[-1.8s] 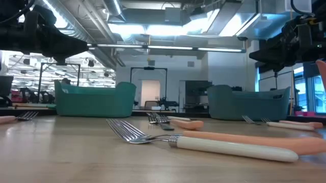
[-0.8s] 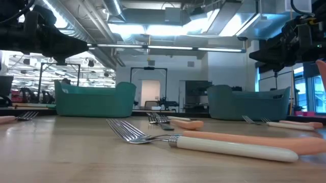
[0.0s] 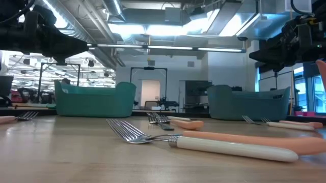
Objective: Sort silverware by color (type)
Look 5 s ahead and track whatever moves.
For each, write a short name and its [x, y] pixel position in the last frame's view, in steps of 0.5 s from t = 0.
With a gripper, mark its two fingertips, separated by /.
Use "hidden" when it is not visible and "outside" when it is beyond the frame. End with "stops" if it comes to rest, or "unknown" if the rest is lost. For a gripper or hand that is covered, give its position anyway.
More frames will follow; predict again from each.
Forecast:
white-handled fork: [279, 124] [279, 124] [279, 124] [279, 124] [279, 124] [279, 124] [280, 124] [268, 106] [256, 88] [243, 70] [239, 92]
robot's left gripper: [88, 48]/[86, 45] [89, 47]/[87, 44] [88, 37]/[87, 33] [90, 39]/[88, 34] [92, 42]/[89, 37] [92, 40]/[90, 36] stops
robot's right gripper: [250, 57]/[250, 57] [250, 45]/[250, 45] [236, 62]/[236, 62] [243, 78]/[244, 79] [260, 106]/[266, 108] [262, 126]/[266, 125] [263, 127]/[263, 127] [240, 109]/[240, 109] [233, 73]/[233, 73] [235, 68]/[235, 68] [233, 92]/[233, 92]

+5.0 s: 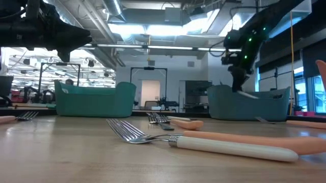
white-handled fork: [171, 118] [171, 118] [171, 118] [171, 118] [171, 118] [171, 118] [171, 118] [172, 118] [173, 118] [173, 116] [173, 109]
pink basket: [323, 79] [321, 83] stops
robot's right gripper: [233, 92]/[233, 92] [234, 102]/[234, 102] [234, 101]/[236, 101] [214, 77]/[215, 77] [185, 62]/[187, 64] [171, 86]/[176, 87] [168, 99]/[173, 100] [168, 108]/[172, 109] [168, 116]/[172, 116] [169, 120]/[170, 120] [168, 113]/[168, 112]

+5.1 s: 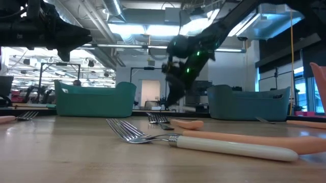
white-handled fork: [173, 107] [191, 77] [221, 77] [238, 93] hidden hidden hidden hidden hidden hidden hidden
orange-handled fork: [177, 122] [177, 122] [177, 122] [177, 122] [177, 122] [177, 122] [177, 122] [177, 122] [177, 122] [178, 122] [184, 122]
robot's left gripper: [92, 38]/[90, 33] [92, 38]/[89, 33] [93, 40]/[91, 34] [97, 41]/[95, 36] [98, 42]/[97, 37] [98, 42]/[97, 37] [102, 45]/[100, 40] [105, 50]/[101, 45] [100, 52]/[95, 47] [92, 46]/[86, 39] [92, 46]/[86, 40]
robot's right gripper: [167, 104]/[167, 104] [183, 68]/[184, 69] [221, 72]/[221, 72] [233, 95]/[234, 95] [236, 100]/[237, 100] [229, 88]/[233, 88] [202, 68]/[204, 70] [189, 77]/[191, 80] [167, 95]/[172, 100] [170, 119]/[176, 122] [177, 126]/[179, 126]

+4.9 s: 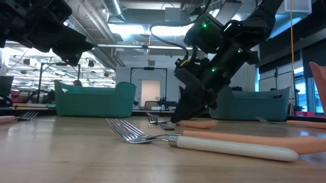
orange-handled fork: [183, 123] [188, 122] [190, 120] [191, 122] [183, 116] [163, 93] [150, 79] [145, 75] [141, 72] [140, 72] [138, 72]
robot's left gripper: [92, 46]/[86, 40] [93, 46]/[86, 40] [96, 49]/[91, 43] [96, 51]/[92, 46] [99, 53]/[96, 48] [107, 62]/[106, 55] [111, 61]/[113, 53] [118, 58]/[121, 50] [121, 54]/[123, 47] [123, 50]/[123, 49] [123, 51]/[123, 51]
robot's right gripper: [175, 124]/[177, 125] [180, 122]/[180, 122] [179, 117]/[182, 117] [184, 125]/[188, 124] [176, 117]/[177, 117] [157, 88]/[157, 88] [141, 72]/[142, 72] [137, 66]/[138, 66] [134, 64]/[135, 64] [134, 64]/[135, 64] [139, 58]/[144, 59]

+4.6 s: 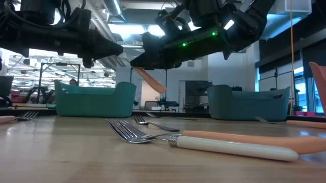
orange-handled fork: [140, 72] [138, 73] [138, 73] [137, 72] [127, 67] [111, 70] [104, 86] [105, 91] hidden hidden hidden
robot's left gripper: [123, 49]/[124, 49] [123, 51]/[123, 51] [123, 51]/[123, 51] [123, 51]/[123, 51] [114, 43]/[114, 43] [100, 49]/[100, 49] [98, 72]/[98, 72] [96, 78]/[98, 79] [108, 65]/[111, 65] [118, 51]/[117, 48] [108, 52]/[107, 47]
robot's right gripper: [134, 63]/[135, 64] [147, 59]/[151, 60] [203, 60]/[207, 60] [228, 75]/[233, 74] [235, 79]/[240, 78] [235, 79]/[240, 77] [240, 81]/[245, 80] [238, 80]/[242, 79] [233, 79]/[238, 78] [221, 70]/[226, 70] [196, 51]/[199, 52]

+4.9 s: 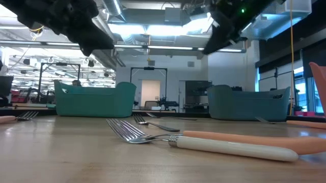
orange-handled fork: [11, 118] [11, 118] [11, 118] [11, 118] [14, 119] [16, 119] [20, 114] [38, 92] [57, 92] [76, 92] [90, 93]
robot's left gripper: [113, 47]/[112, 43] [67, 63]/[66, 58] [20, 75]/[21, 69] [2, 108]/[8, 106] [5, 120]/[10, 119] [5, 125]/[9, 125] [12, 122]/[13, 122] [67, 79]/[67, 78] [97, 58]/[97, 58] [99, 71]/[100, 72] [95, 96]/[95, 97]
robot's right gripper: [202, 53]/[205, 54] [176, 62]/[178, 62] [148, 65]/[152, 66] [148, 66]/[152, 68] [148, 73]/[152, 74] [148, 73]/[152, 74] [148, 73]/[152, 74] [148, 73]/[152, 74] [148, 73]/[152, 74] [148, 74]/[152, 74] [149, 76]/[153, 76]

